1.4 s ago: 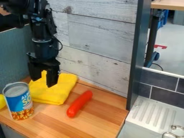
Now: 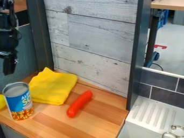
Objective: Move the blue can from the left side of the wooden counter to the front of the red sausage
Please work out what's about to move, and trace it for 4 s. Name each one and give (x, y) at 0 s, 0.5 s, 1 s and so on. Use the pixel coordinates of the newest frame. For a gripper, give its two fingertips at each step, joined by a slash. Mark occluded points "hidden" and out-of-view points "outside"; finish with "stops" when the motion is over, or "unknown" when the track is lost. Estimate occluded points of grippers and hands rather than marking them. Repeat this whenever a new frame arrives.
blue soup can: (19, 101) (19, 101) (19, 101) (21, 102) (30, 108) (48, 117) (64, 125) (70, 127) (70, 127)
black robot gripper: (0, 69)/(9, 74) (0, 73)/(8, 77) (0, 76)/(7, 81) (1, 81)/(8, 85) (8, 89)/(18, 95) (24, 98)/(36, 105) (40, 103)/(53, 111) (43, 103)/(57, 109) (38, 101)/(53, 105)

